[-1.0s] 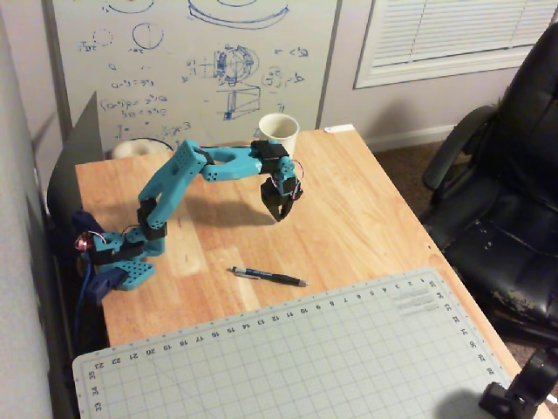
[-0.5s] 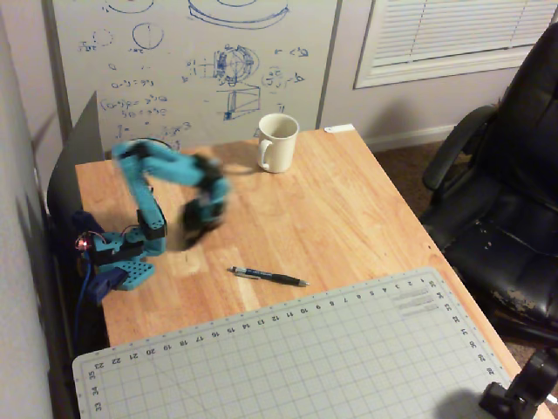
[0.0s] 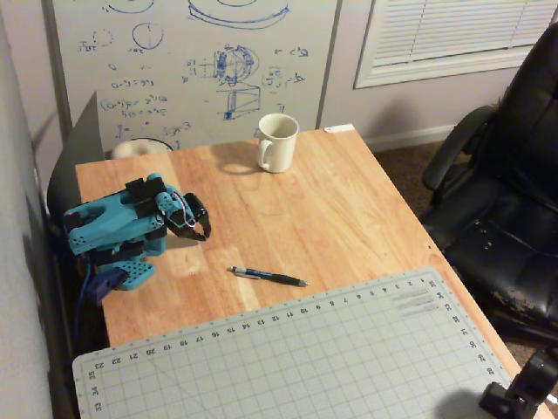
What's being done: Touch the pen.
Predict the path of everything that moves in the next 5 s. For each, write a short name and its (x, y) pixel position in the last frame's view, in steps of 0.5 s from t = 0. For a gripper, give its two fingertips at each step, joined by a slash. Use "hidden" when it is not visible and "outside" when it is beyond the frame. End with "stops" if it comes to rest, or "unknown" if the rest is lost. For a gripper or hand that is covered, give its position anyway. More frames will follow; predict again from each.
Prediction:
black gripper: (206, 240)/(208, 237) (206, 240)/(208, 237) (214, 229)/(217, 226) (222, 217)/(226, 214) (253, 219)/(257, 216) (282, 249)/(287, 247) (286, 269)/(291, 268) (281, 275)/(285, 273) (282, 272)/(288, 271) (282, 273)/(288, 271) (280, 276)/(284, 275)

